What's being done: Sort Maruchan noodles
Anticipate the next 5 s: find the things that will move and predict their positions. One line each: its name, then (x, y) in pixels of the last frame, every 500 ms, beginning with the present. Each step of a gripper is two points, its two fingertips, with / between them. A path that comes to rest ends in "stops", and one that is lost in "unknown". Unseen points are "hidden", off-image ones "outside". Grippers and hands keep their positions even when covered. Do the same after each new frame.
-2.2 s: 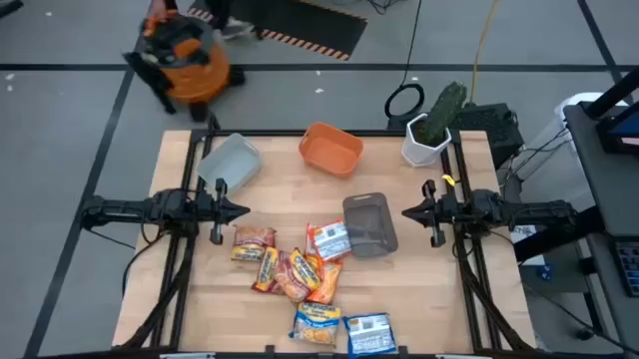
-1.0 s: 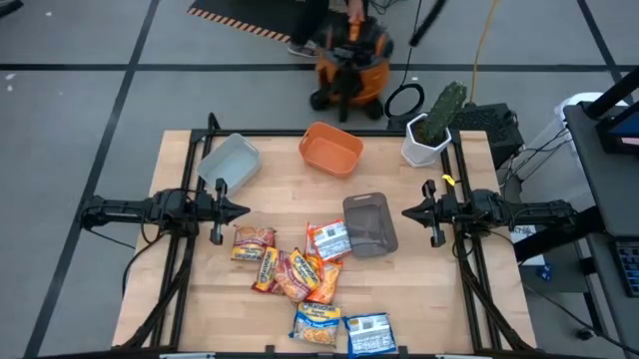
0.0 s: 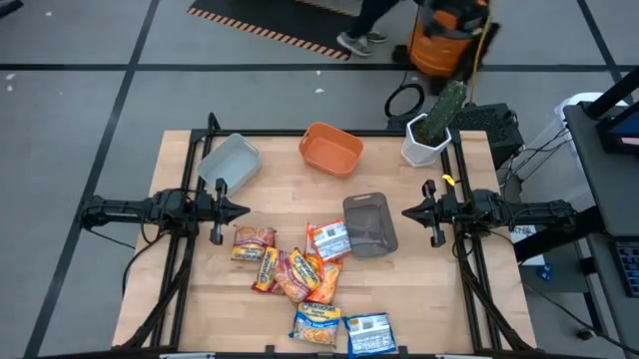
orange and black shop vacuum: (447, 38) (511, 54) (576, 69) (627, 82) hidden hidden hidden hidden hidden hidden hidden
robot's left gripper: (250, 211)/(250, 211) (250, 211)/(250, 211) (250, 211)/(250, 211) (250, 211)/(250, 211) (250, 211)/(250, 211) (250, 211)/(250, 211) (249, 209)/(249, 209) (236, 197)/(236, 197) (250, 200)/(250, 200) (280, 215)/(280, 215) (295, 224)/(294, 231)

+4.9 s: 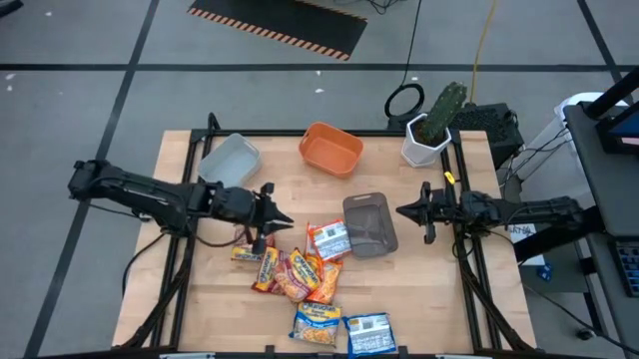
orange noodle packet with white label: (329, 240) (329, 240) (329, 240) (332, 241) (331, 242) (321, 232) (310, 223) (314, 228) (317, 232) (321, 236) (323, 238)
robot's left gripper: (294, 222)/(293, 227) (300, 234)/(299, 243) (308, 225)/(307, 240) (313, 225)/(311, 240) (315, 236)/(314, 240) (318, 231)/(317, 231) (307, 213)/(307, 213) (307, 216)/(307, 216) (305, 228)/(305, 228) (312, 241)/(312, 241) (312, 250)/(312, 250)
robot's right gripper: (397, 212)/(397, 212) (395, 214)/(395, 214) (394, 215)/(394, 215) (394, 217)/(394, 217) (394, 217)/(394, 217) (394, 210)/(394, 210) (388, 203)/(388, 203) (362, 210)/(362, 210) (347, 223)/(346, 215) (330, 246)/(328, 223) (324, 263)/(318, 244)

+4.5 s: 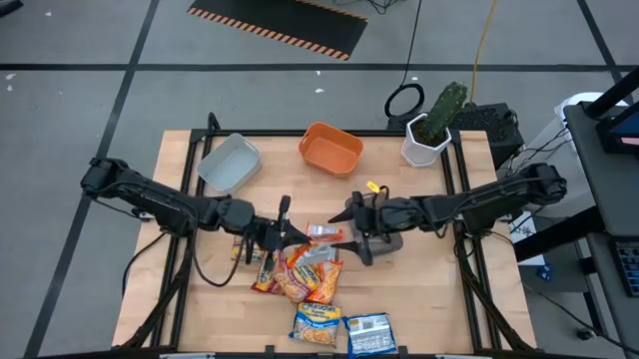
orange noodle packet with white label: (321, 236) (323, 238) (325, 239) (327, 240) (346, 220) (360, 209) (365, 212) (368, 220) (364, 226) (364, 211) (364, 211)
robot's left gripper: (312, 241)/(312, 241) (312, 250)/(312, 250) (312, 249)/(312, 249) (313, 238)/(312, 243) (309, 223)/(310, 232) (309, 222)/(310, 231) (310, 218)/(311, 228) stops
robot's right gripper: (330, 246)/(328, 223) (324, 263)/(318, 244) (323, 254)/(320, 246) (331, 243)/(329, 234) (361, 226)/(361, 218) (376, 216)/(377, 208) (380, 215)/(380, 207) (381, 224)/(381, 215) (377, 231)/(377, 222) (375, 221)/(375, 209) (369, 227)/(369, 215)

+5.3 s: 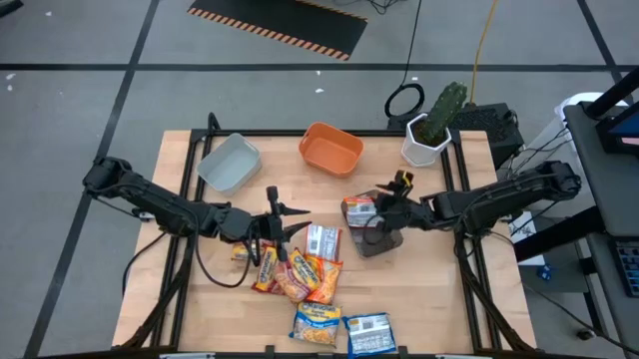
orange noodle packet with white label: (363, 211) (363, 216) (366, 234) stops
dark red noodle packet: (297, 275) (297, 275) (297, 275) (297, 275) (297, 275) (297, 275) (297, 275) (297, 275) (297, 276) (298, 276) (302, 257)
robot's left gripper: (311, 212)/(312, 222) (311, 209)/(312, 219) (311, 210)/(312, 219) (312, 217)/(312, 227) (309, 225)/(309, 234) (298, 253)/(295, 273) (268, 275)/(264, 298) (273, 259)/(272, 281) (280, 261)/(279, 277) (282, 267)/(282, 269) (285, 256)/(285, 256)
robot's right gripper: (371, 196)/(376, 185) (370, 203)/(371, 198) (370, 229)/(369, 226) (364, 229)/(364, 226) (353, 220)/(353, 217) (345, 213)/(345, 210) (343, 215)/(344, 212) stops

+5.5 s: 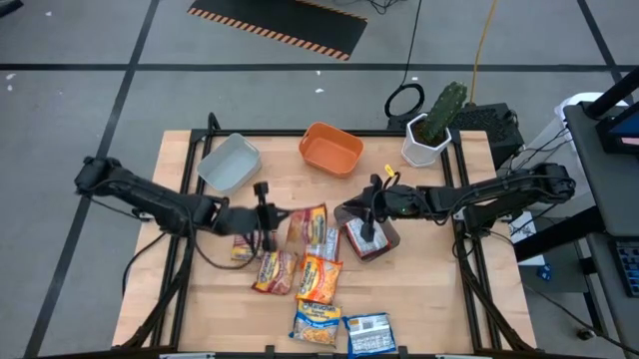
dark red noodle packet: (307, 225) (313, 186) (314, 184) (317, 193) (319, 195) (322, 197) (321, 186) (318, 166) (320, 160) (322, 156) (325, 152)
robot's left gripper: (294, 211)/(294, 211) (294, 172)/(294, 172) (295, 175)/(295, 175) (297, 187)/(297, 187) (298, 193)/(298, 193) (302, 196)/(302, 197) (295, 188)/(299, 198) (269, 178)/(275, 188) (268, 181)/(274, 192) (269, 190)/(275, 201) (270, 192)/(275, 203)
robot's right gripper: (342, 208)/(343, 205) (334, 213)/(336, 203) (328, 221)/(330, 208) (328, 211)/(328, 206) (329, 203)/(328, 200) (329, 200)/(329, 198) (329, 186)/(329, 183) (327, 169)/(327, 164) (318, 148)/(317, 142) (331, 151)/(328, 144) (332, 148)/(330, 141)

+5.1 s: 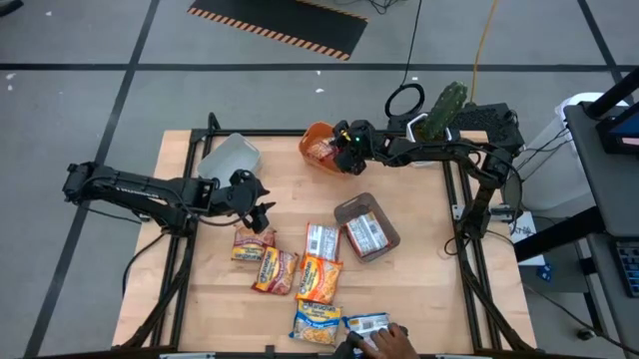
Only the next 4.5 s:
dark red noodle packet: (326, 152) (333, 156) (337, 162) stops
robot's left gripper: (270, 192)/(275, 203) (271, 196)/(276, 206) (275, 204)/(279, 215) (275, 214)/(279, 226) (294, 219)/(297, 232) (308, 249)/(305, 263) (299, 299)/(293, 312) (301, 298)/(296, 310) (305, 306)/(301, 313) (307, 312)/(307, 312)
robot's right gripper: (333, 149)/(330, 142) (340, 152)/(337, 140) (352, 163)/(353, 149) (359, 213)/(360, 200) (361, 241)/(358, 226) stops

